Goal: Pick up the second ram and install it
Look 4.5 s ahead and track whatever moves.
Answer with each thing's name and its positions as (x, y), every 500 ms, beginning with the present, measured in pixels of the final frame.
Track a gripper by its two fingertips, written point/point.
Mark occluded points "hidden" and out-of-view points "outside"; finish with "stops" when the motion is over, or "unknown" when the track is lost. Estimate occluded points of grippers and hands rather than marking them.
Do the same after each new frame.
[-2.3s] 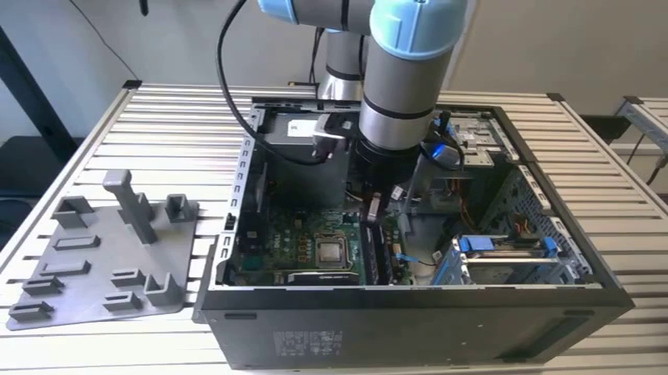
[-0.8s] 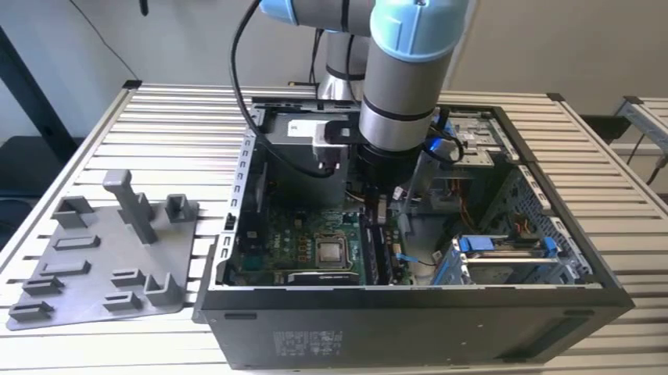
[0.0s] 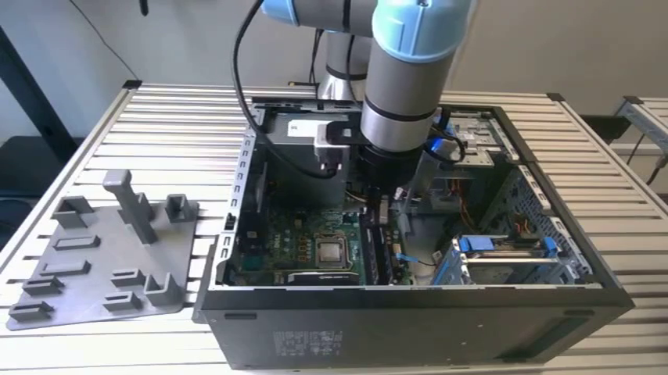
gripper: (373, 224)/(373, 224) (376, 228)/(376, 228) (377, 234)/(377, 234) (377, 234)/(377, 234) (376, 236)/(376, 237) (374, 240)/(374, 240) (374, 241)/(374, 241) (376, 233)/(376, 233) (379, 223)/(379, 223) (379, 220)/(379, 220)

